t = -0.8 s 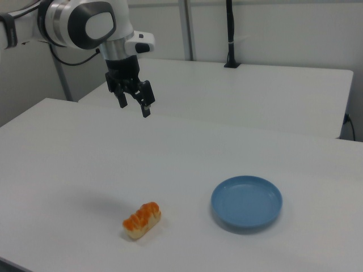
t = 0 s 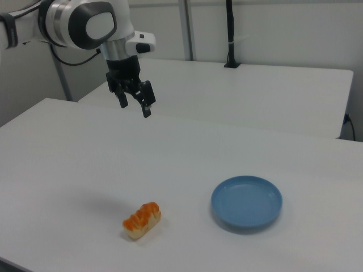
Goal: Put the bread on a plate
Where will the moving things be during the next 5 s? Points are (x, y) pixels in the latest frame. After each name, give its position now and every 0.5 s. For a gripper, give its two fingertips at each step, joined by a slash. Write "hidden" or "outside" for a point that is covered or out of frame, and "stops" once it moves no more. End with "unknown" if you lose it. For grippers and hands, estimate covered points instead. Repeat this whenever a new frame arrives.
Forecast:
bread roll: (142, 220) (142, 220) (142, 220) (142, 220) (142, 220) (142, 220) (142, 220) (142, 220) (142, 220) (161, 206) (181, 190)
gripper: (146, 116)/(125, 108) (146, 118)/(124, 110) (144, 119)/(123, 109) (142, 124)/(121, 113) (150, 155)/(128, 144) (150, 193)/(129, 180) (148, 212)/(128, 198) (150, 219)/(130, 206) (152, 224)/(132, 211) (147, 224)/(138, 219) (161, 197)/(155, 195)

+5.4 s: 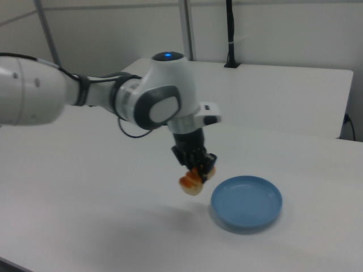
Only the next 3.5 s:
bread roll: (197, 178) (225, 189) (253, 201) stops
gripper: (203, 181)/(196, 178) (254, 202)/(246, 198) (263, 206)/(246, 198) (265, 183)/(240, 172) (189, 133)/(164, 126) (137, 123)/(112, 118) (127, 115)/(102, 110) (126, 115)/(102, 110)

